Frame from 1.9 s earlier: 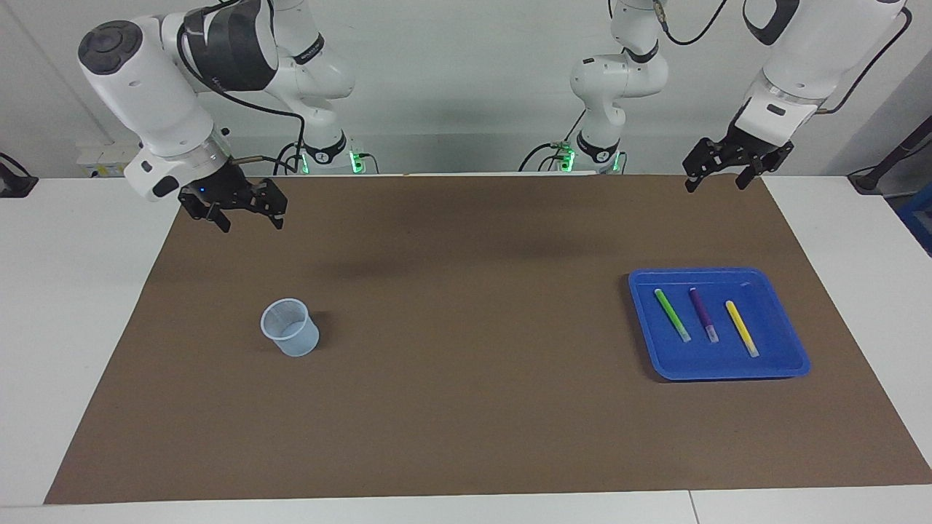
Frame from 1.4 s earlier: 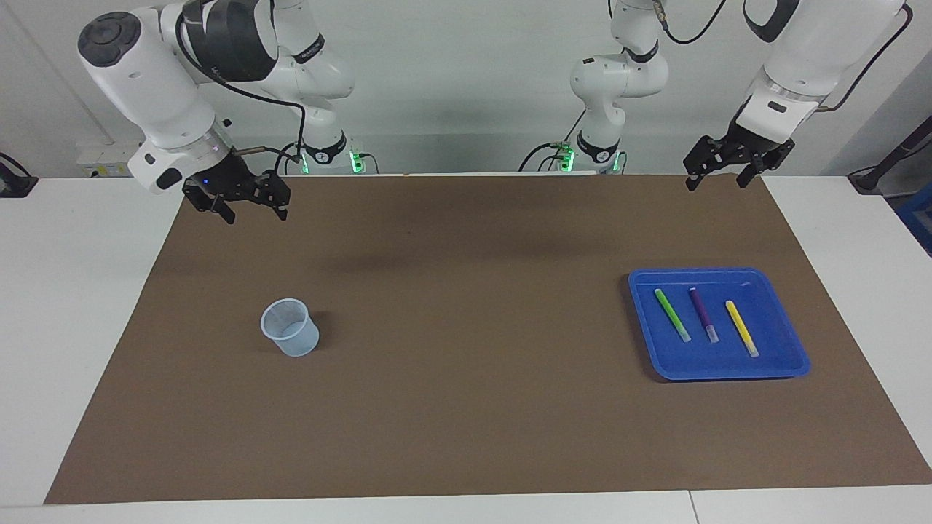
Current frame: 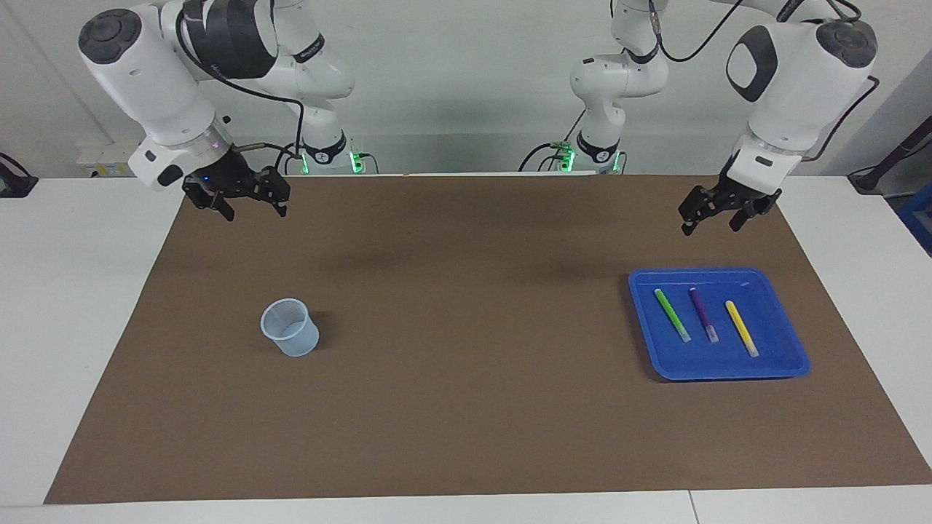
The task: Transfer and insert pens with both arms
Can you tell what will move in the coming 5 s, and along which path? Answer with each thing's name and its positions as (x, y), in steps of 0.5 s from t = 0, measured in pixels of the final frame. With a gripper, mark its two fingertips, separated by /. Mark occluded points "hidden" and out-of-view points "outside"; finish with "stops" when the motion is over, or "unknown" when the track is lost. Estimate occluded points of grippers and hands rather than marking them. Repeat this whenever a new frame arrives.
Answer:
green pen: (673, 316) (673, 316) (673, 316) (673, 316) (673, 316) (672, 316) (679, 312) (672, 303) (612, 284) (525, 261) (461, 252)
robot's left gripper: (689, 232)/(733, 228) (688, 284)/(727, 277) (671, 308)/(705, 298) (663, 317)/(695, 306) (656, 318)/(682, 310) (662, 318)/(674, 313) (670, 314)/(676, 312) (676, 303)/(681, 300) (603, 286)/(606, 281) (520, 264)/(521, 258) (449, 253)/(449, 246)
robot's right gripper: (234, 217)/(282, 212) (234, 217)/(282, 212) (233, 216)/(281, 211) (230, 214)/(277, 210) (218, 214)/(266, 211) (222, 214)/(269, 210) (223, 213)/(270, 209) (223, 213)/(271, 209) (229, 216)/(276, 211) (265, 216)/(303, 210) (304, 221)/(332, 216)

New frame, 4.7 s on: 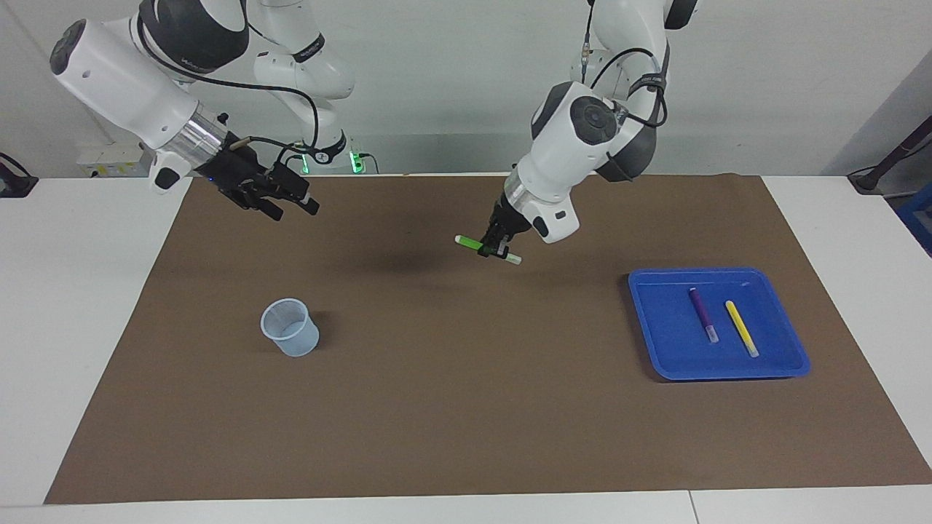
green pen: (488, 250) (441, 253) (410, 246) (388, 238) (380, 237) (379, 237) (378, 238) (374, 240) (363, 245) (322, 256) (281, 282)
robot's left gripper: (481, 255)/(482, 248) (436, 259)/(435, 252) (405, 251)/(403, 245) (381, 242)/(379, 237) (375, 241)/(373, 236) (373, 242)/(371, 237) (373, 242)/(370, 237) (372, 243)/(370, 237) (380, 247)/(372, 224) (437, 254)/(421, 222) (480, 275)/(465, 240)
robot's right gripper: (283, 216)/(316, 210) (323, 227)/(350, 226) (342, 229)/(371, 228) (347, 232)/(370, 230) (352, 233)/(369, 231) (355, 233)/(367, 232) (358, 233)/(365, 232) (358, 233)/(364, 232) (351, 239)/(357, 237) (316, 251)/(324, 250) (259, 280)/(269, 279)

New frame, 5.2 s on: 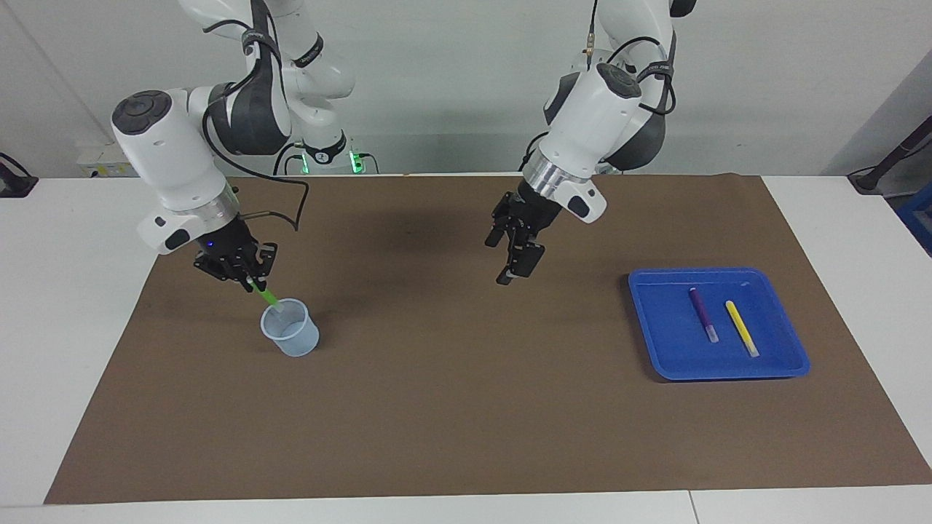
green pen: (265, 294) (270, 313) (285, 330) (292, 323) stops
robot's left gripper: (504, 283)/(491, 248) (551, 293)/(544, 258) (564, 297)/(555, 262) (644, 302)/(654, 274) (683, 283)/(718, 272) (692, 289)/(730, 286) (690, 301)/(728, 300) (684, 308)/(721, 307) (679, 308)/(713, 307) (683, 310)/(707, 309) (686, 310)/(701, 310)
robot's right gripper: (252, 289)/(262, 288) (255, 305)/(265, 304) (245, 310)/(277, 306) (226, 261)/(266, 258) (227, 240)/(270, 237) stops

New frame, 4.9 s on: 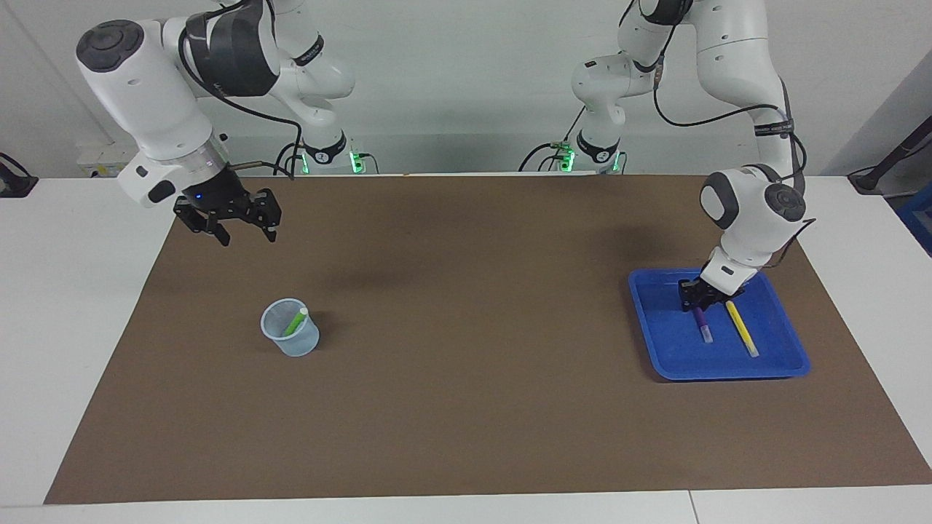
purple pen: (699, 316) (698, 315) (693, 314) (643, 296) (562, 272) (477, 251) (436, 247) (413, 246) (401, 253) (388, 256) (383, 252)
robot's left gripper: (686, 310)/(702, 310) (690, 310)/(697, 310) (690, 308)/(697, 307) (642, 294)/(647, 291) (540, 265)/(544, 260) (464, 254)/(465, 249) (418, 247)/(417, 241) (404, 248)/(402, 243) (392, 257)/(390, 252) (378, 258)/(376, 253) (371, 253)/(370, 248)
robot's right gripper: (228, 241)/(271, 238) (228, 241)/(271, 238) (228, 241)/(271, 238) (243, 241)/(284, 235) (279, 236)/(310, 227) (312, 244)/(334, 234) (328, 247)/(348, 239) (341, 242)/(359, 236) (355, 239)/(370, 234) stops

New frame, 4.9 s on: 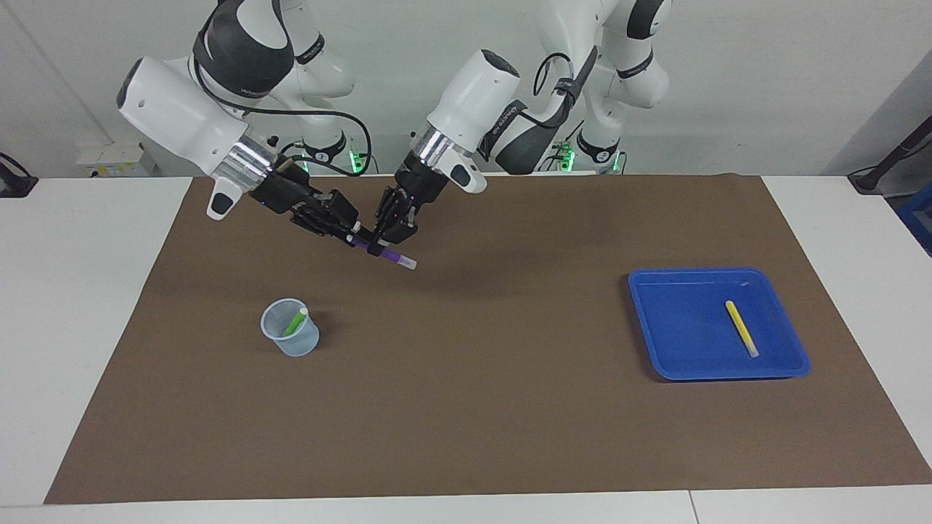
purple pen: (383, 252) (383, 252) (383, 252) (382, 252) (372, 254) (342, 258) (269, 274) (256, 302) (269, 319) (280, 319) (280, 320)
robot's left gripper: (372, 254)/(370, 249) (372, 254)/(370, 249) (372, 254)/(370, 249) (371, 254)/(369, 248) (379, 256)/(369, 229) (430, 288)/(412, 258) (491, 318)/(461, 286) (527, 327)/(509, 294) (584, 332)/(577, 299) (644, 323)/(656, 298) (678, 312)/(710, 302)
robot's right gripper: (356, 242)/(368, 238) (357, 243)/(363, 241) (357, 243)/(363, 242) (357, 243)/(362, 242) (354, 245)/(360, 244) (322, 249)/(330, 248) (254, 269)/(264, 268) (243, 296)/(252, 294) (253, 317)/(262, 315) (224, 306)/(268, 300) (196, 250)/(249, 245)

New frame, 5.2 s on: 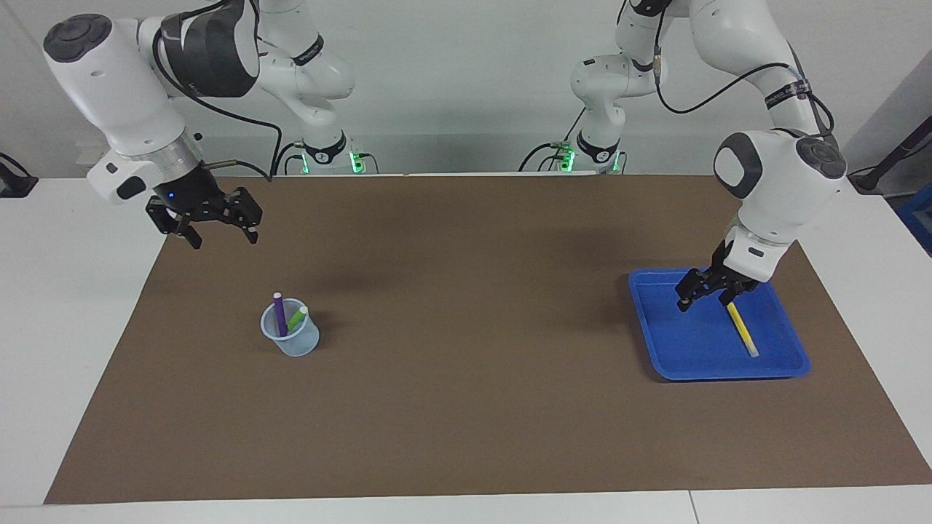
yellow pen: (741, 329) (741, 329) (741, 329) (741, 329) (740, 329) (741, 331) (743, 333) (713, 330) (619, 308) (481, 259) (417, 245)
robot's left gripper: (685, 309)/(723, 304) (720, 315)/(762, 313) (723, 320)/(763, 317) (716, 319)/(747, 316) (722, 320)/(737, 319) (728, 319)/(735, 319) (732, 321)/(739, 320) (701, 321)/(705, 318) (610, 307)/(611, 300) (468, 261)/(468, 254) (402, 245)/(401, 238)
robot's right gripper: (201, 244)/(253, 239) (208, 244)/(260, 238) (211, 244)/(262, 238) (210, 244)/(261, 238) (211, 244)/(262, 238) (210, 244)/(262, 238) (210, 244)/(261, 238) (214, 244)/(265, 238) (254, 241)/(298, 229) (291, 239)/(327, 222) (318, 241)/(352, 223)

